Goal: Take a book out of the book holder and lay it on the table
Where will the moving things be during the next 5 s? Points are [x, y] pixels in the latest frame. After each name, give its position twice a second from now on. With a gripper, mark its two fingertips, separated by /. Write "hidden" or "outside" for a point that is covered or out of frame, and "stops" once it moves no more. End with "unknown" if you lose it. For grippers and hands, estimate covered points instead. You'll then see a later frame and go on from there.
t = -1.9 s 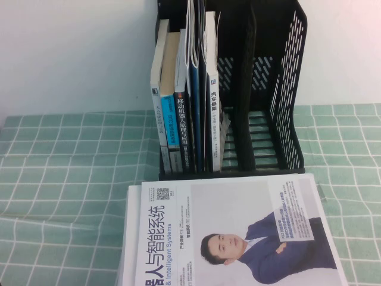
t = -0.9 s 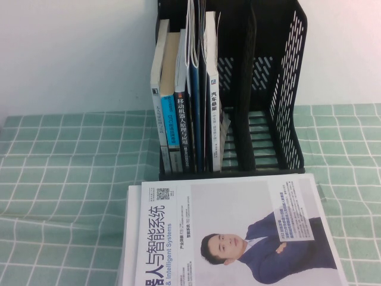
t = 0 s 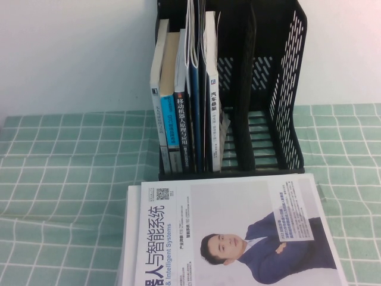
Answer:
robot's left gripper: outside outside [142, 159]/[142, 159] [190, 117]/[190, 117] [199, 85]/[199, 85] [207, 106]/[207, 106] [205, 100]/[205, 100] [224, 102]/[224, 102] [206, 68]/[206, 68] [207, 76]/[207, 76] [197, 92]/[197, 92]
robot's right gripper: outside outside outside outside outside [290, 176]/[290, 176] [344, 93]/[344, 93] [262, 92]/[273, 83] [221, 112]/[241, 93] [200, 111]/[218, 93] [202, 112]/[221, 92]

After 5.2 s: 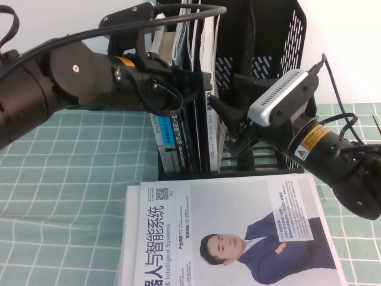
white book with car suspension cover: [211, 91] [211, 91] [213, 90] [218, 89] [223, 89] [228, 89] [241, 76] [267, 51] [261, 149] [239, 209] [236, 217]
robot's left gripper: [196, 91]/[196, 91] [196, 89]/[196, 89] [196, 89]/[196, 89] [196, 89]/[196, 89] [196, 89]/[196, 89] [197, 103]/[197, 103] [214, 85]/[214, 85] [182, 92]/[182, 92] [147, 77]/[147, 77] [148, 85]/[148, 85] [152, 110]/[152, 111]
robot's right gripper: [213, 99]/[235, 81] [206, 104]/[226, 86] [197, 103]/[216, 87] [211, 113]/[230, 100] [223, 105]/[235, 99] [230, 101]/[237, 98] [250, 61]/[258, 58] outside [269, 134]/[273, 123] [196, 241]/[195, 230] [198, 268]/[200, 246]

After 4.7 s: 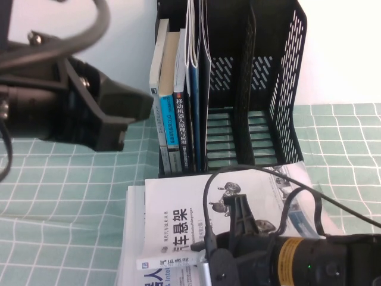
white book with car suspension cover: [238, 214] [235, 218] [233, 233] stops
robot's left gripper: [151, 107]/[151, 107] [152, 103]/[152, 103] [156, 83]/[156, 83] [129, 62]/[129, 62] [108, 190]/[108, 190] [132, 212]/[132, 212] [142, 225]/[142, 226] outside outside outside outside
robot's right gripper: [196, 255]/[195, 245] [196, 274]/[204, 242] [154, 281]/[156, 261] outside outside outside outside stops

